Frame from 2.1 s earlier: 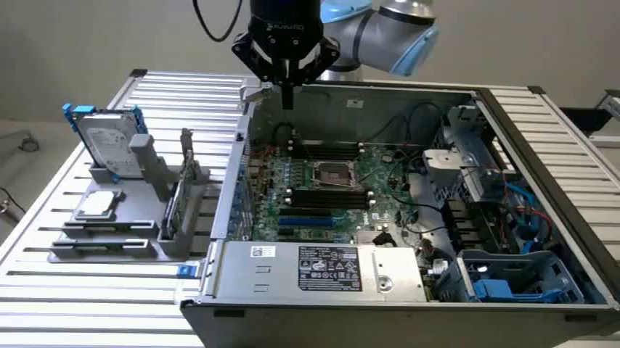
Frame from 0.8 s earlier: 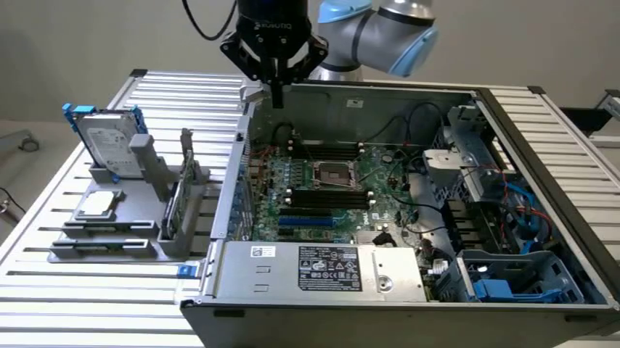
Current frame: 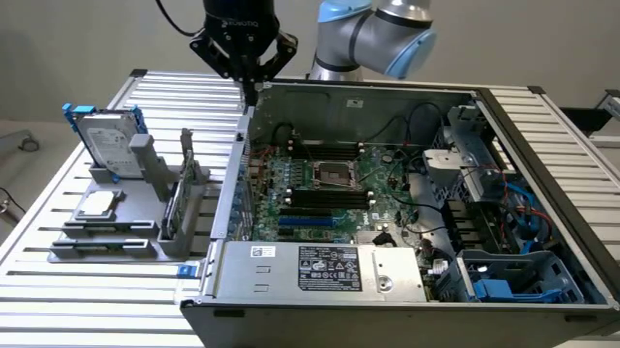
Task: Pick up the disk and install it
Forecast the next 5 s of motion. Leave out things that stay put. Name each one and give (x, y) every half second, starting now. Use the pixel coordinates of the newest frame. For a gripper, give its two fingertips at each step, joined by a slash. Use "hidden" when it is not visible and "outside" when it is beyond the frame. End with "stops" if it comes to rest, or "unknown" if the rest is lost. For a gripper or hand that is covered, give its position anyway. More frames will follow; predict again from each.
black two-finger gripper: (249, 105)/(255, 105) (233, 104)/(238, 104) (217, 102)/(223, 102) (202, 100)/(208, 100) (187, 99)/(193, 99) (172, 97)/(178, 97) (158, 95)/(164, 94) (144, 92)/(150, 92) (130, 90)/(136, 89) (117, 87)/(123, 86) (104, 84)/(110, 83)

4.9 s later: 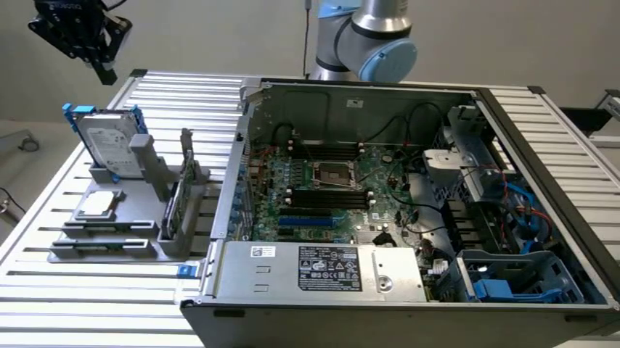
black two-finger gripper: (107, 84)/(112, 83) (93, 82)/(99, 81) (84, 81)/(90, 80) (81, 81)/(87, 80) (78, 81)/(84, 80) (76, 80)/(81, 79) (73, 80)/(78, 79) (73, 81)/(78, 80) (73, 82)/(78, 81) stops

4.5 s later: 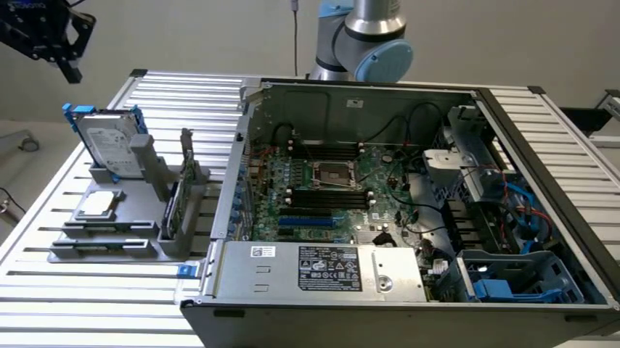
black two-finger gripper: (73, 83)/(78, 82) (74, 86)/(79, 85) (75, 89)/(80, 88) (76, 91)/(82, 90) (77, 91)/(82, 90) (78, 92)/(84, 90) stops

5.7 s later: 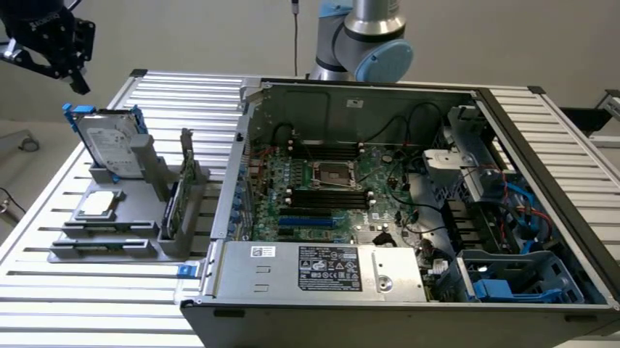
black two-finger gripper: (81, 94)/(87, 92) (82, 96)/(88, 94) (83, 98)/(88, 96) (83, 100)/(88, 98) (84, 102)/(88, 100) (84, 104)/(88, 101) (84, 106)/(88, 103) (84, 107)/(88, 104) (84, 107)/(87, 104) (83, 105)/(86, 102) (79, 98)/(82, 95)

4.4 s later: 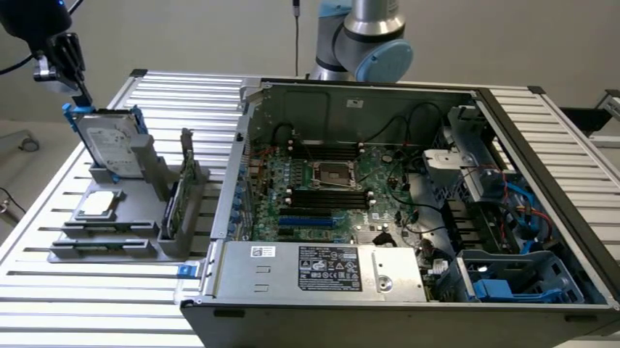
black two-finger gripper: (84, 106)/(87, 103) (80, 100)/(83, 97) (77, 96)/(80, 93) (77, 96)/(80, 93) (77, 96)/(80, 93) (77, 97)/(80, 94) (77, 97)/(79, 94) (77, 97)/(79, 94) (74, 101)/(81, 92) (73, 106)/(82, 92) (71, 113)/(82, 95)

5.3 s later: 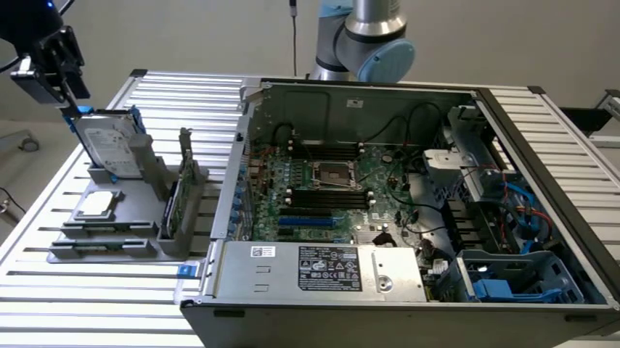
black two-finger gripper: (73, 117)/(84, 98) (76, 121)/(87, 101) (80, 123)/(91, 104) (82, 125)/(93, 107) (82, 130)/(92, 110) (84, 133)/(94, 114) (86, 134)/(95, 115) (87, 135)/(95, 117) (88, 134)/(95, 120) stops

